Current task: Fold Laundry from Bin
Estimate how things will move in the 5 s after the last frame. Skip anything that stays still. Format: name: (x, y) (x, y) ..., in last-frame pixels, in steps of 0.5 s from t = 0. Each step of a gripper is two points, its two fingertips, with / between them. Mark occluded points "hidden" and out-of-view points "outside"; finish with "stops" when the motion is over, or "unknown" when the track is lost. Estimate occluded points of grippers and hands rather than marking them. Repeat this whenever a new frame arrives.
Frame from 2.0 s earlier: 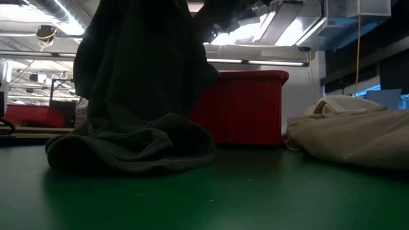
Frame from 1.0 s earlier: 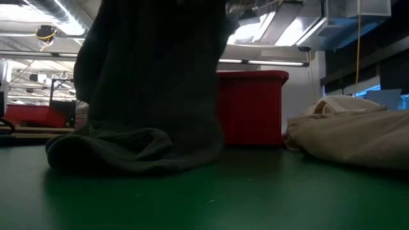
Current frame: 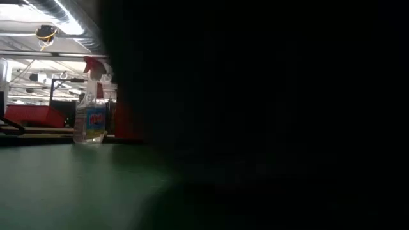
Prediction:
dark green button-up shirt: (262, 96) (210, 108) (174, 121) (167, 139) (169, 152) (174, 150) (196, 134) (204, 128) (194, 132) (151, 150) (153, 150)
left gripper: outside outside outside (110, 62)/(115, 59) (114, 89)/(119, 84) (127, 77)/(133, 70) outside outside outside outside outside
right gripper: outside outside (258, 40)/(263, 42) (241, 91)/(247, 92) (227, 92)/(234, 95) (210, 69)/(216, 77) outside outside outside (215, 142)/(222, 145) (212, 123)/(218, 127)

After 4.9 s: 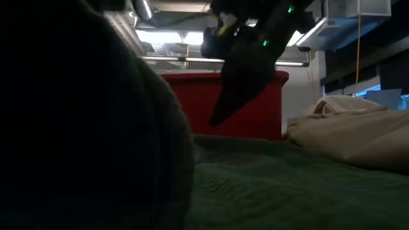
dark green button-up shirt: (153, 150) (153, 150) (158, 153) (171, 161) (184, 169) (193, 174) (201, 174) (195, 174) stops
left gripper: outside outside outside outside outside outside outside outside (69, 50)/(74, 47) (72, 108)/(76, 106) (62, 134)/(68, 133)
right gripper: (210, 123)/(214, 127) (223, 124)/(234, 128) (234, 124)/(249, 129) (239, 121)/(253, 127) (245, 119)/(258, 125) (244, 125)/(262, 131) (276, 159)/(294, 166) (241, 89)/(248, 93) (217, 121)/(225, 126) (216, 135)/(224, 140) (221, 146)/(229, 150)

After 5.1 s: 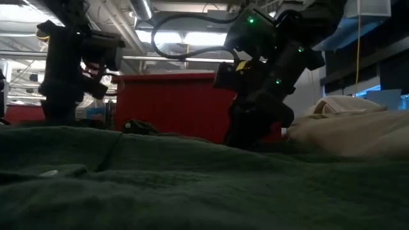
left gripper: (60, 139)/(66, 138) (72, 124)/(78, 123) (84, 109)/(90, 107) (90, 100)/(96, 99) (74, 119)/(81, 117) (58, 137)/(66, 136) (54, 138)/(62, 136) (66, 111)/(73, 110) (74, 108)/(81, 105) (78, 131)/(88, 126) (91, 133)/(100, 131)
right gripper: (222, 148)/(230, 152) (219, 123)/(227, 128) (216, 98)/(223, 103) (218, 83)/(225, 88) (240, 107)/(247, 111) (262, 131)/(269, 133) (267, 139)/(275, 141) (248, 123)/(256, 127) (237, 113)/(244, 118) (241, 125)/(251, 129) (247, 143)/(261, 145)

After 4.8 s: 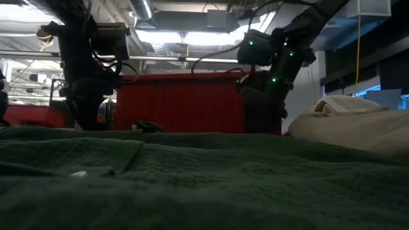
dark green button-up shirt: (198, 176) (198, 176) (198, 176) (199, 172) (201, 166) (193, 165) (183, 166) (184, 169) (189, 172) stops
left gripper: (86, 135)/(95, 132) (100, 131)/(107, 129) (117, 111)/(123, 108) (124, 90)/(129, 87) (119, 69)/(124, 67) (109, 48)/(114, 45) (105, 76)/(111, 73) (100, 113)/(113, 109) (98, 123)/(120, 117) (92, 125)/(120, 120) (83, 126)/(122, 123)
right gripper: (247, 142)/(262, 144) (247, 145)/(260, 147) (241, 138)/(251, 140) (210, 99)/(219, 102) (165, 52)/(172, 55) (104, 41)/(111, 48) (38, 46)/(54, 61) (7, 67)/(48, 90) (23, 91)/(71, 108) (56, 112)/(84, 122) (83, 125)/(105, 129)

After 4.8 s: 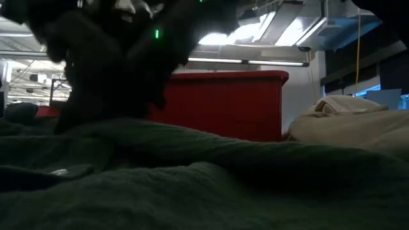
dark green button-up shirt: (190, 174) (192, 174) (194, 175) (195, 175) (195, 175) (211, 161) (214, 147) (182, 147) (183, 147) (188, 150) (190, 155)
left gripper: (86, 127)/(121, 123) (79, 126)/(122, 123) (71, 125)/(122, 124) (67, 125)/(122, 124) (67, 125)/(121, 123) (66, 125)/(121, 123) (66, 125)/(121, 123) (66, 125)/(121, 123) (66, 125)/(121, 123) (66, 125)/(121, 123) (59, 126)/(100, 124)
right gripper: (55, 133)/(80, 137) (126, 113)/(143, 116) (197, 93)/(206, 95) (242, 104)/(249, 106) (269, 136)/(279, 137) (259, 92)/(271, 93) (191, 29)/(201, 33) (69, 13)/(79, 21) (22, 22)/(34, 32) (34, 49)/(49, 67) (54, 73)/(93, 99)

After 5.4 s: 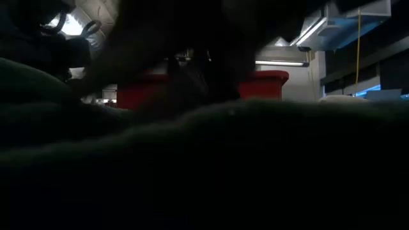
dark green button-up shirt: (192, 160) (198, 164) (230, 167) (229, 167) (228, 166) (227, 165) (227, 165) (227, 166) (226, 166) (225, 165) (220, 163)
left gripper: (51, 127)/(80, 125) (65, 114)/(82, 112) (118, 59)/(122, 56) (103, 70)/(108, 67) (89, 80)/(94, 78) (74, 91)/(80, 89) (37, 111)/(40, 107) (0, 131)/(0, 125) (3, 150)/(11, 146) (10, 146)/(22, 137) (0, 87)/(6, 80)
right gripper: (69, 93)/(131, 123) (244, 152)/(265, 158) (267, 79)/(281, 85) (252, 92)/(265, 98) (238, 105)/(249, 111) (224, 118)/(234, 123) (215, 115)/(225, 121) (207, 112)/(216, 118) (219, 117)/(229, 123) (246, 131)/(259, 135) (244, 128)/(256, 133)

